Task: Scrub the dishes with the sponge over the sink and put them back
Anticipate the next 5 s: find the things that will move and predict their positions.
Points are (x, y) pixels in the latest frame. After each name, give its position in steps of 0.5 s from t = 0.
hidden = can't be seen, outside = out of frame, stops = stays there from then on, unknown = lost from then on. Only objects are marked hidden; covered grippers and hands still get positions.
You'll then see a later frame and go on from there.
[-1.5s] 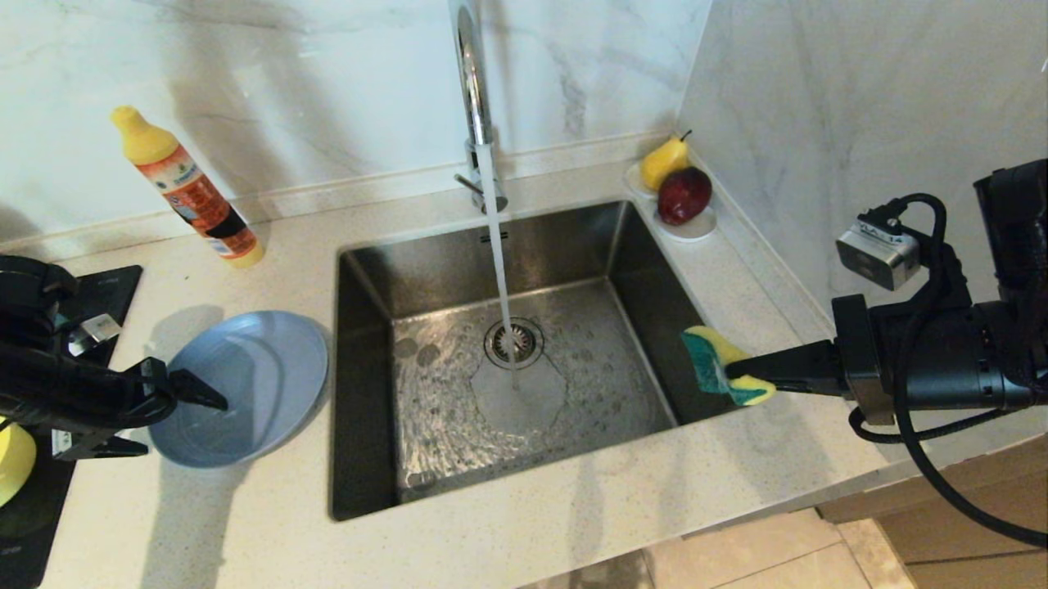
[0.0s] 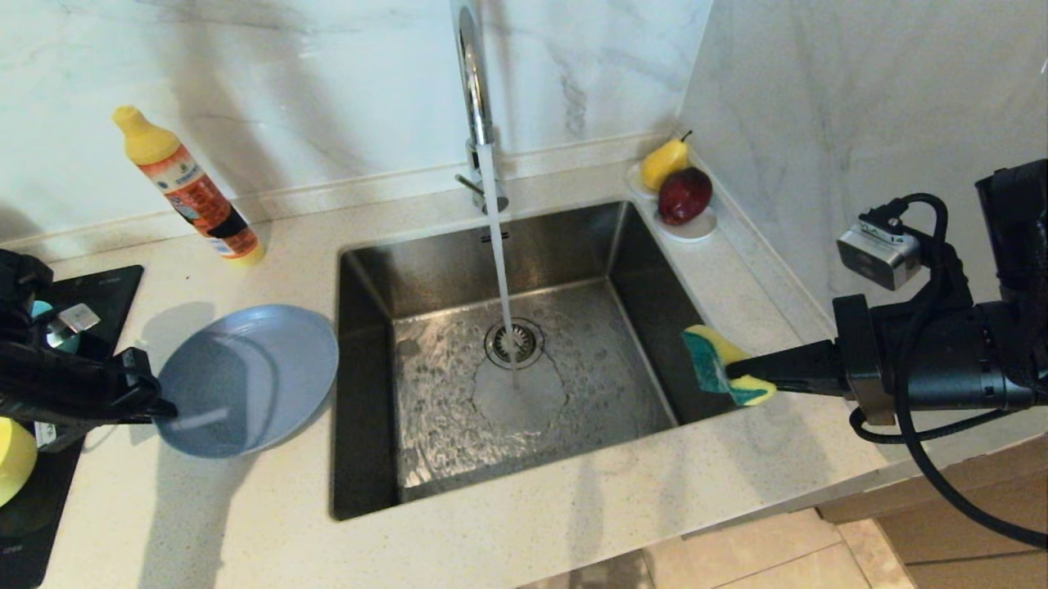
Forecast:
blue plate: (247, 381) (279, 336) (310, 291) (400, 282) (458, 293) (516, 303) (509, 307) (441, 282) (377, 248) (353, 220) (361, 241)
yellow and green sponge: (725, 366) (729, 363) (733, 360) (745, 372) (747, 377) (748, 381) (752, 385) (759, 396) (764, 411) (766, 419) (764, 409)
robot's left gripper: (147, 415) (123, 366) (199, 332) (316, 315) (391, 319) (438, 322) (445, 326) (362, 295) (283, 262) (246, 213) (261, 237)
robot's right gripper: (765, 371) (764, 370) (773, 365) (790, 380) (793, 388) (792, 389) (795, 393) (806, 408) (813, 426) stops

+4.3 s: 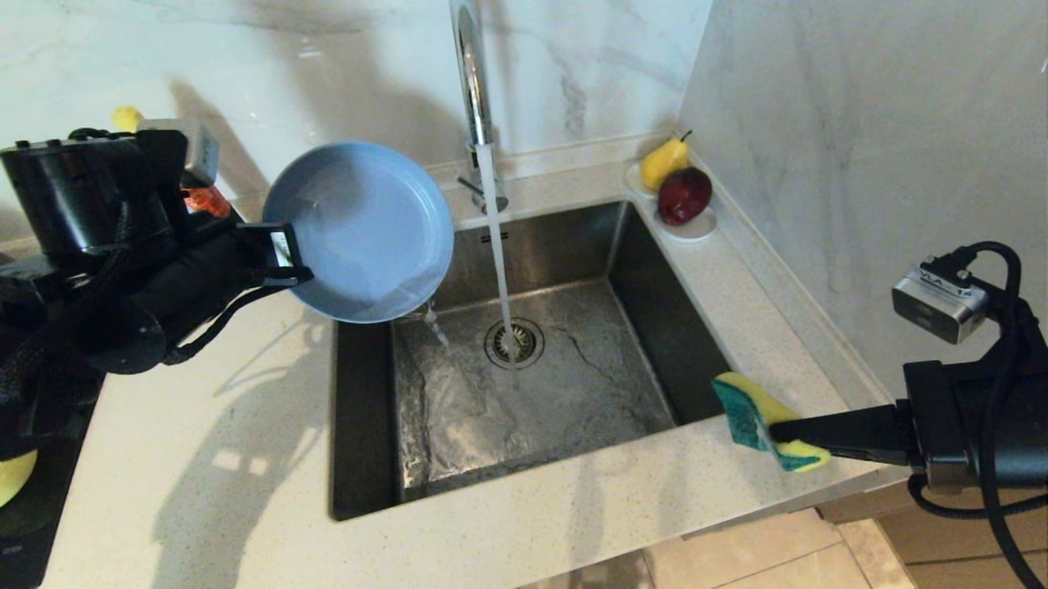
blue plate: (357, 231) (348, 208) (386, 285) (436, 345) (463, 364) (474, 341) (492, 346) (490, 365) (485, 386) (486, 396) (483, 360)
yellow and green sponge: (766, 420) (766, 417) (756, 390) (701, 363) (594, 388) (523, 420) (482, 432) (480, 416) (490, 389) (503, 361) (510, 382)
robot's left gripper: (262, 238) (246, 214) (289, 294) (327, 345) (351, 352) (363, 334) (383, 334) (384, 346) (376, 364) (374, 369) (368, 337)
robot's right gripper: (814, 434) (813, 431) (810, 395) (760, 370) (635, 389) (553, 424) (503, 434) (493, 410) (520, 363) (534, 341) (548, 365)

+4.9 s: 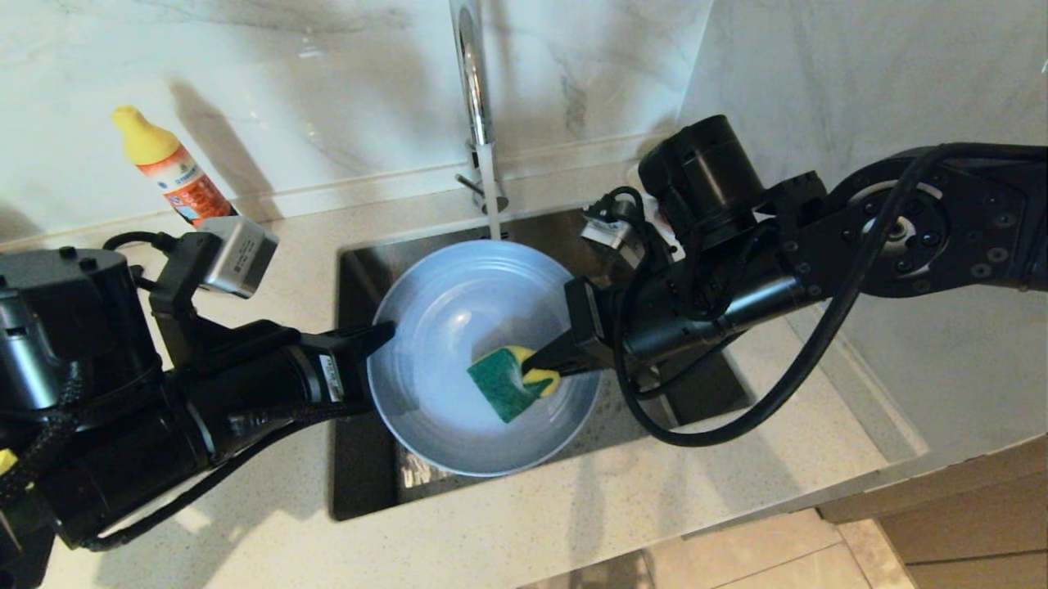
blue plate: (483, 358) (486, 374) (486, 390) (484, 380) (484, 374) (488, 386) (488, 402) (488, 378) (495, 368) (495, 371) (491, 350)
yellow and green sponge: (513, 381) (491, 389) (490, 368) (514, 368) (518, 377) (490, 381) (505, 353) (552, 373) (526, 405) (525, 357) (622, 273)
robot's left gripper: (368, 338) (372, 351) (375, 371) (368, 358) (372, 337) (382, 352) (381, 376) (379, 353) (385, 346) (391, 362) (402, 353)
robot's right gripper: (546, 362) (520, 369) (509, 347) (551, 341) (559, 382) (515, 370) (532, 329) (582, 352) (554, 400) (547, 357) (659, 269)

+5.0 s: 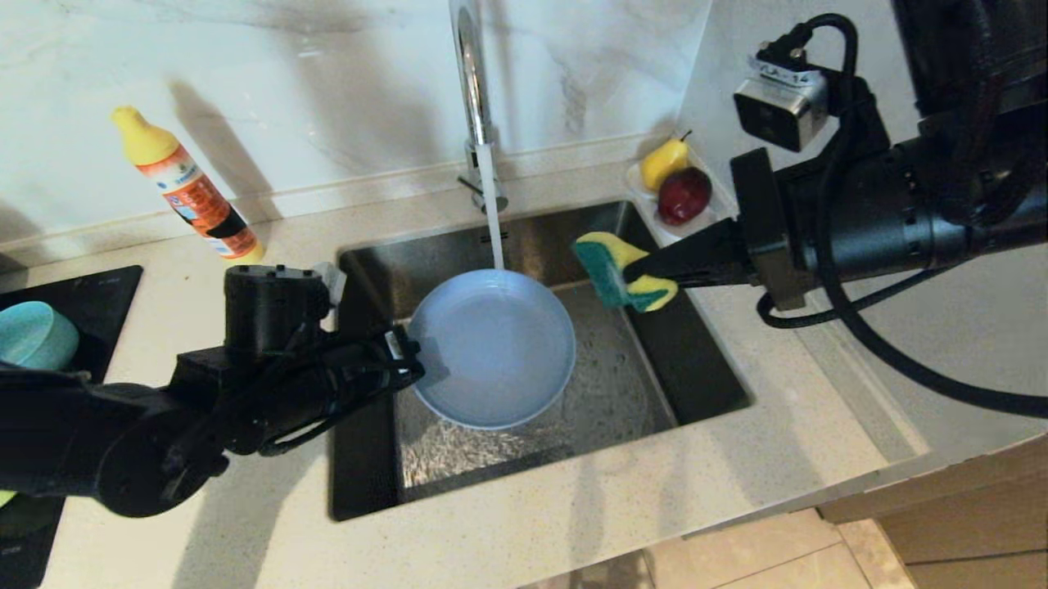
blue plate: (491, 350) (500, 304) (518, 309) (514, 309) (464, 294) (415, 279) (372, 249) (353, 228) (359, 269) (342, 301) (277, 317)
yellow and green sponge: (622, 273) (699, 302) (716, 321) (726, 343) (734, 374) (742, 405) (745, 426) (743, 432) (747, 443) stops
robot's left gripper: (402, 353) (425, 315) (447, 320) (452, 336) (416, 332) (344, 291) (283, 247) (247, 209) (264, 247) (257, 300) (149, 335)
robot's right gripper: (659, 269) (752, 299) (777, 333) (778, 340) (780, 356) (793, 398) (800, 445) (784, 438) (789, 450) (804, 470) (808, 466)

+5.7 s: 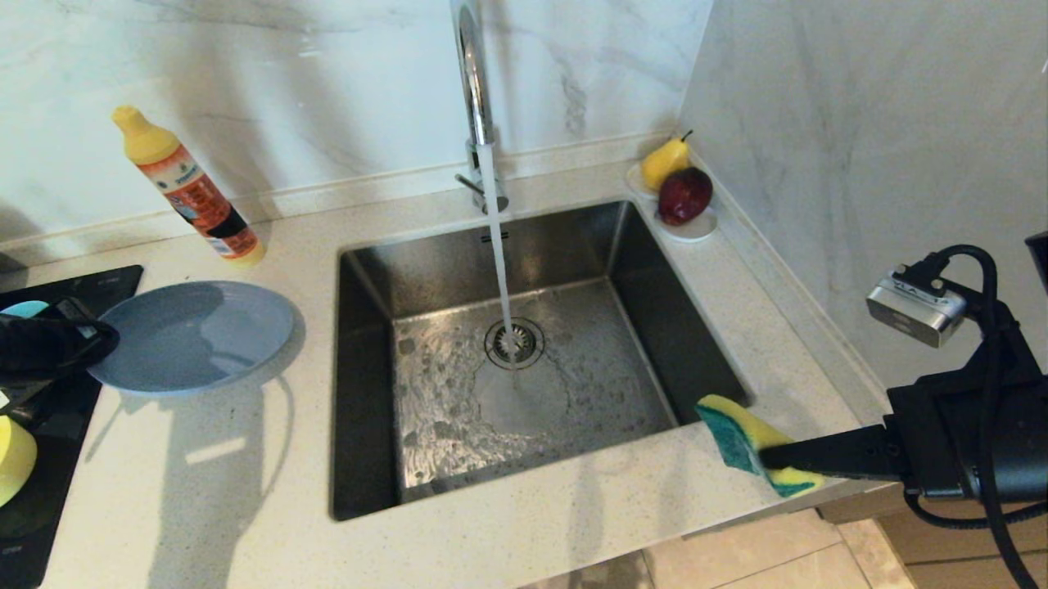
blue plate: (190, 337) (173, 348) (163, 357) stops
yellow and green sponge: (755, 445) (754, 447) (753, 450) (752, 450) (756, 451) (767, 446) (764, 435) (768, 438) (782, 446) (794, 461) (810, 468)
robot's left gripper: (74, 361) (80, 385) (58, 401) (53, 378) (80, 341) (162, 324) (191, 369) (250, 359) (48, 421) outside outside
robot's right gripper: (805, 458) (803, 458) (800, 461) (802, 463) (799, 462) (823, 468) (813, 448) (810, 456) (825, 460) (837, 477) (855, 486)

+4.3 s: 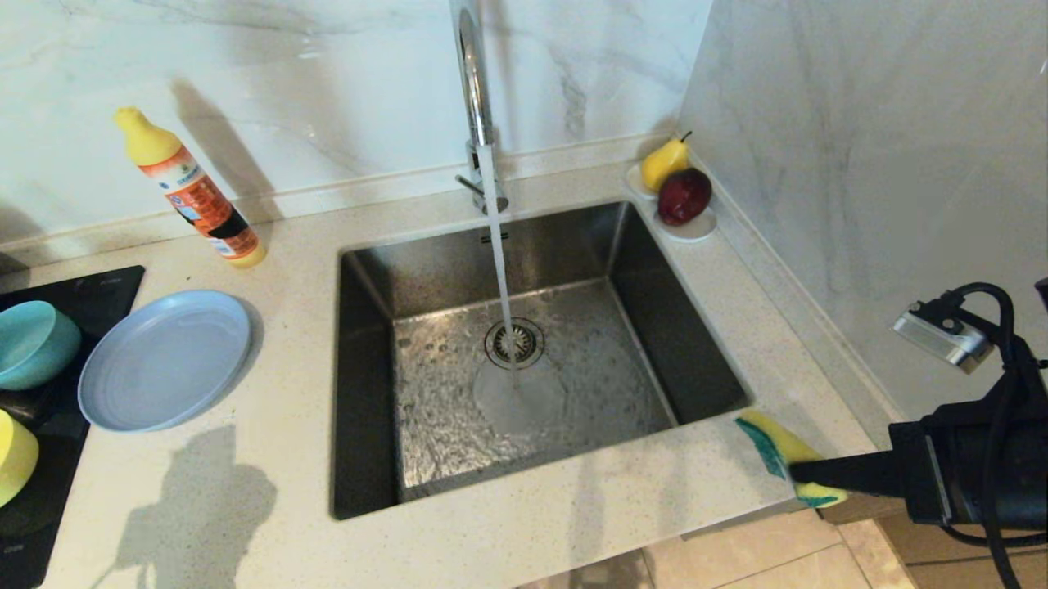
yellow and green sponge: (789, 458) (805, 466) (821, 473) (837, 481) (848, 482) (847, 470) (820, 435) (789, 402) (775, 379) (773, 369) (773, 365)
robot's right gripper: (833, 475) (849, 483) (863, 484) (886, 505) (888, 511) (895, 495) (858, 459) (816, 427) (800, 398) (798, 392) (795, 378)

